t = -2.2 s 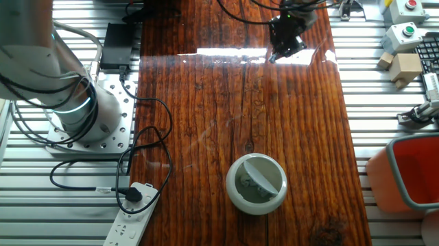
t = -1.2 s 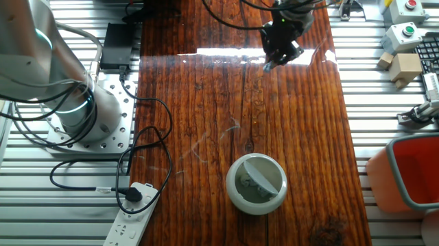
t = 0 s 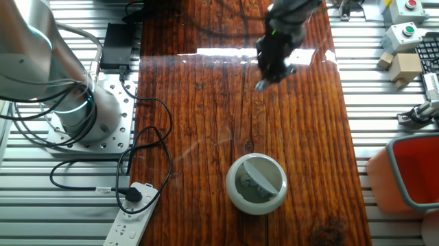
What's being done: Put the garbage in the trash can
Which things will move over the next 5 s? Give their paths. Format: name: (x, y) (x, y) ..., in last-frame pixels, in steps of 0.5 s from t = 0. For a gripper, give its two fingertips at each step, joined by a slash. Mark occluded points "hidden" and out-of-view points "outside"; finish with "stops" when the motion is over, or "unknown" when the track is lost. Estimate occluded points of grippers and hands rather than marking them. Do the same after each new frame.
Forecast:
crumpled paper ball: (261, 85) (252, 102) (252, 103) (252, 103) (252, 113) (252, 130) (252, 148) (252, 153) (252, 154) (252, 154) (260, 161)
gripper: (264, 83)/(266, 85) (255, 97)/(257, 99) (254, 98)/(256, 100) (255, 98)/(257, 100) (258, 108)/(260, 111) (259, 125)/(262, 127) (255, 143)/(258, 145) (253, 151)/(256, 153) (254, 149)/(257, 151) (253, 149)/(256, 151) (261, 154)/(264, 156)

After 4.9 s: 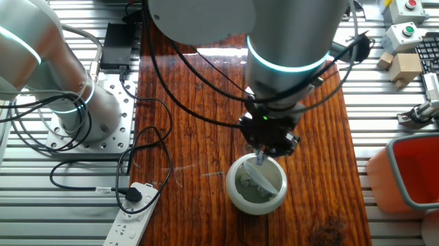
crumpled paper ball: (260, 159) (260, 169) (261, 168) stops
gripper: (260, 153)/(263, 155) (261, 164)/(264, 166) (263, 164)/(266, 165) (260, 162)/(271, 167) (258, 157)/(274, 166) (263, 161)/(268, 165) (265, 165)/(265, 165) stops

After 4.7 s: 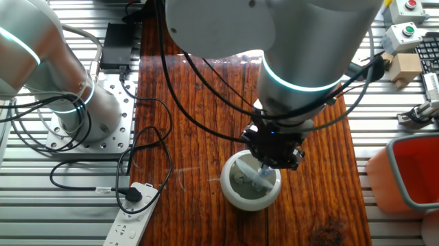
gripper: (265, 166)/(265, 166) (265, 163)/(265, 163) (263, 166)/(263, 166) (261, 166)/(265, 168) (255, 163)/(272, 173) (257, 169)/(269, 176) (261, 175)/(261, 175) (260, 178)/(260, 178) (260, 181)/(260, 181) stops

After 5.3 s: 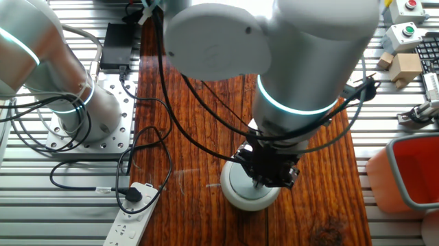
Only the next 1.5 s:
gripper: (259, 184)/(259, 184) (257, 186)/(257, 186) (257, 187)/(257, 187) (263, 173)/(263, 173)

